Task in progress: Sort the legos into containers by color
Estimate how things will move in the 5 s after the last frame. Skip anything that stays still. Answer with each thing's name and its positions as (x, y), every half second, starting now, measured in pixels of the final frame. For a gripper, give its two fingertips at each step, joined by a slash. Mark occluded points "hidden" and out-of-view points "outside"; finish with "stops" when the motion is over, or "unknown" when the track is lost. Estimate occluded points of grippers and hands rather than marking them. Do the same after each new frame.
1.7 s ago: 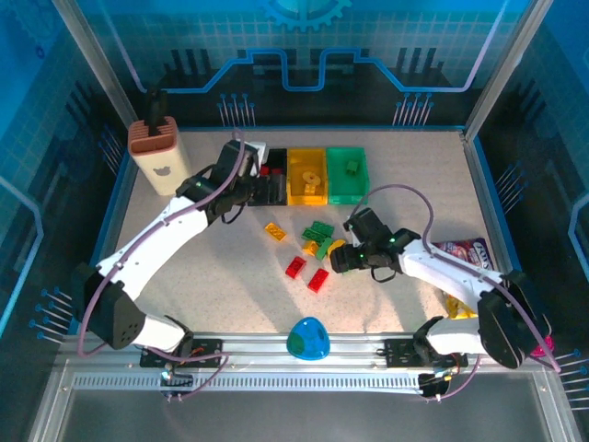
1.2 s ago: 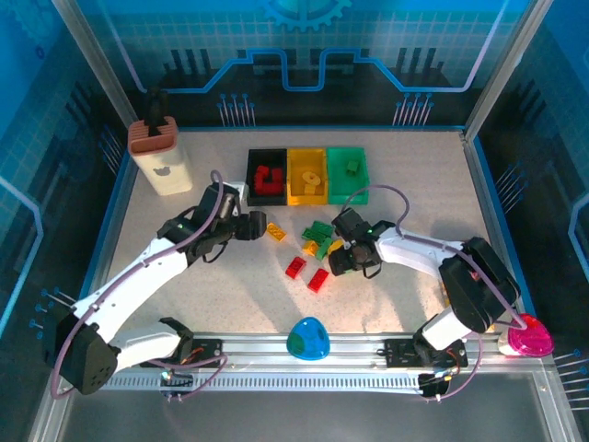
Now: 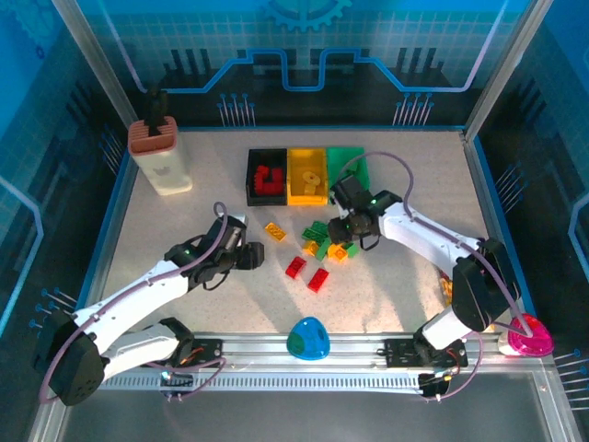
long green lego brick: (322, 228) (322, 228) (322, 228) (322, 228) (323, 229) (330, 229) (337, 230) (340, 230) (346, 231) (352, 232) hidden
robot's left gripper: (239, 251)/(259, 252) (246, 265)/(266, 266) stops
robot's right gripper: (337, 235)/(351, 231) (339, 181)/(352, 179) (335, 172)/(362, 169) (321, 218)/(342, 208) (321, 227)/(335, 220) (333, 223)/(345, 219) (335, 227)/(354, 221) (331, 230)/(350, 224) (342, 224)/(354, 223) (346, 227)/(364, 228) (349, 235)/(363, 234)

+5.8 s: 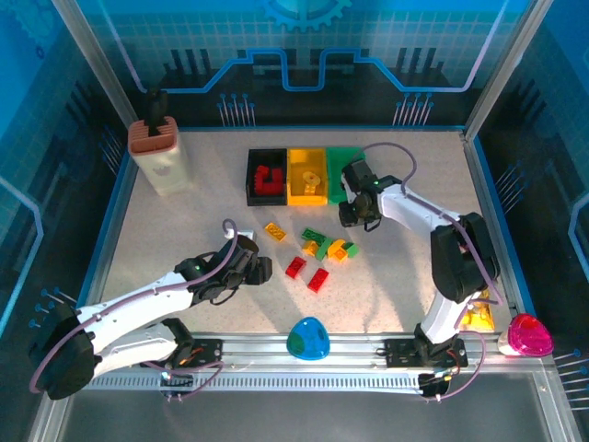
long yellow lego brick: (275, 231) (275, 231) (275, 231) (275, 231) (277, 229) (284, 218) (292, 207) (300, 180) stops
robot's left gripper: (248, 265)/(267, 265) (248, 265)/(265, 265) (240, 260)/(263, 259) (256, 234)/(279, 230) (261, 234)/(282, 229) (270, 231)/(280, 228) (287, 205)/(296, 203) (292, 168)/(314, 165) (282, 174)/(307, 173) (250, 224)/(272, 224) (230, 251)/(251, 248)
robot's right gripper: (347, 220)/(356, 219) (341, 179)/(350, 177) (330, 192)/(357, 186) (341, 216)/(368, 211) (349, 215)/(376, 212) (354, 218)/(380, 216) (356, 227)/(380, 226) (359, 236)/(382, 236) (340, 244)/(363, 238) (313, 235)/(333, 224) (303, 236)/(320, 223)

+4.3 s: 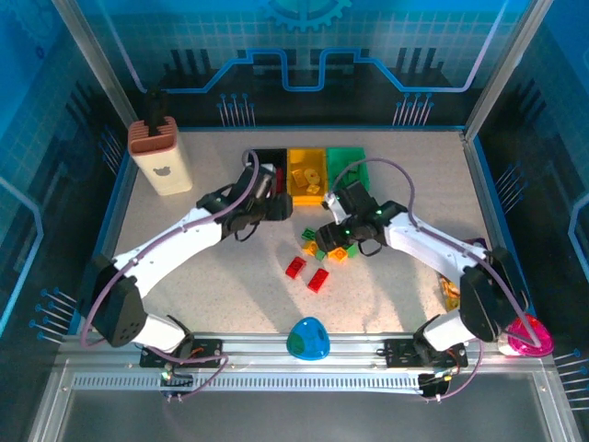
long green lego brick: (313, 236) (313, 236) (313, 236) (314, 237) hidden (351, 180) (350, 181) (348, 183) (346, 185) stops
robot's left gripper: (264, 204)/(286, 204) (235, 244)/(256, 242) (229, 255)/(249, 251) (229, 255)/(249, 252) (235, 257)/(255, 255) (248, 264)/(266, 265) (252, 264)/(271, 266) (257, 262)/(276, 265) (295, 244)/(313, 250) (314, 254)/(327, 259) (318, 255)/(330, 260)
robot's right gripper: (321, 241)/(342, 231) (305, 233)/(323, 222) (303, 242)/(319, 229) (308, 240)/(314, 233) (314, 201)/(322, 195) (346, 180)/(355, 178) (342, 159)/(354, 157) (342, 177)/(370, 173) (354, 208)/(382, 207) (360, 223)/(387, 224) (362, 223)/(389, 224)

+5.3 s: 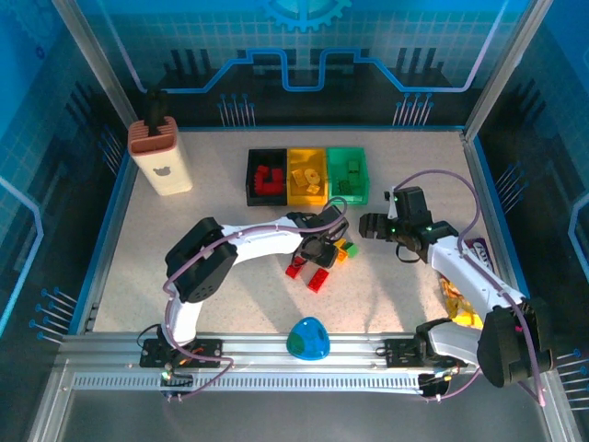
robot's left gripper: (317, 254)/(328, 259) (321, 250)/(329, 254) (319, 245)/(324, 247) (318, 202)/(324, 203) (336, 162)/(343, 163) (322, 162)/(344, 167) (294, 180)/(314, 185) (267, 216)/(286, 219) (263, 218)/(282, 220) (261, 221)/(278, 224) (253, 236)/(271, 237)
robot's right gripper: (365, 224)/(392, 226) (368, 224)/(394, 226) (370, 225)/(396, 228) (371, 232)/(397, 235) (372, 237)/(398, 240) (368, 239)/(392, 242) (351, 246)/(372, 245) (348, 250)/(366, 248) (349, 252)/(366, 250) (350, 249)/(363, 247) (348, 226)/(359, 225)

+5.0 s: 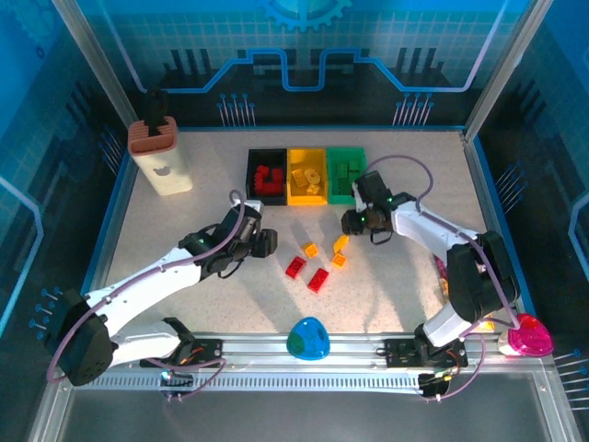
red lego brick: (295, 267) (295, 267) (295, 267) (295, 267) hidden hidden hidden hidden (271, 174) stops
robot's left gripper: (254, 236)/(271, 237) (254, 268)/(273, 270) (261, 275)/(280, 277) (276, 274)/(297, 277) (283, 267)/(300, 272) (285, 258)/(295, 261) (254, 208)/(263, 208) (257, 172)/(268, 171) (249, 167)/(275, 163) (229, 205)/(255, 202) (222, 215)/(248, 211)
robot's right gripper: (348, 227)/(359, 226) (343, 176)/(356, 176) (339, 179)/(366, 178) (349, 214)/(376, 214) (354, 227)/(381, 227) (357, 238)/(384, 240) (348, 241)/(374, 241) (348, 241)/(373, 240) (344, 250)/(370, 246) (318, 275)/(346, 269) (314, 274)/(335, 278)

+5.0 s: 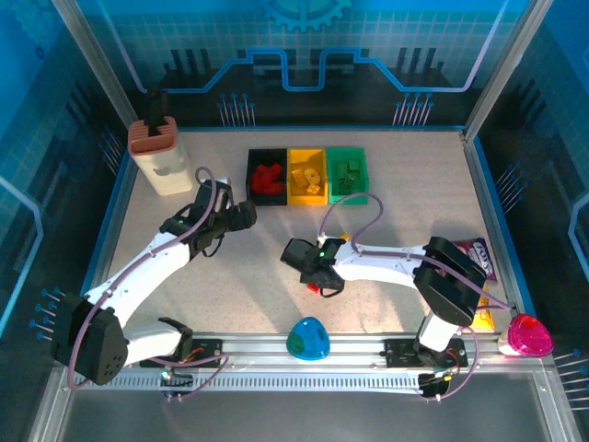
red lego brick: (318, 280) (318, 281) (296, 233) (276, 188) stops
robot's left gripper: (222, 215)/(249, 210) (221, 222)/(246, 218) (217, 232)/(241, 229) (222, 258)/(246, 255) (225, 261)/(249, 258) (234, 263)/(260, 262) (277, 250)/(300, 255) (297, 249)/(316, 255) (301, 247)/(316, 252) (303, 244)/(313, 247) (297, 195)/(308, 196)
robot's right gripper: (313, 274)/(334, 277) (315, 278)/(324, 280) (292, 236)/(301, 236) (269, 182)/(278, 182) (263, 172)/(282, 172) (278, 172)/(302, 171) (329, 203)/(355, 204) (355, 220)/(379, 224) (356, 220)/(380, 224) (360, 221)/(384, 226) (364, 226)/(388, 232)

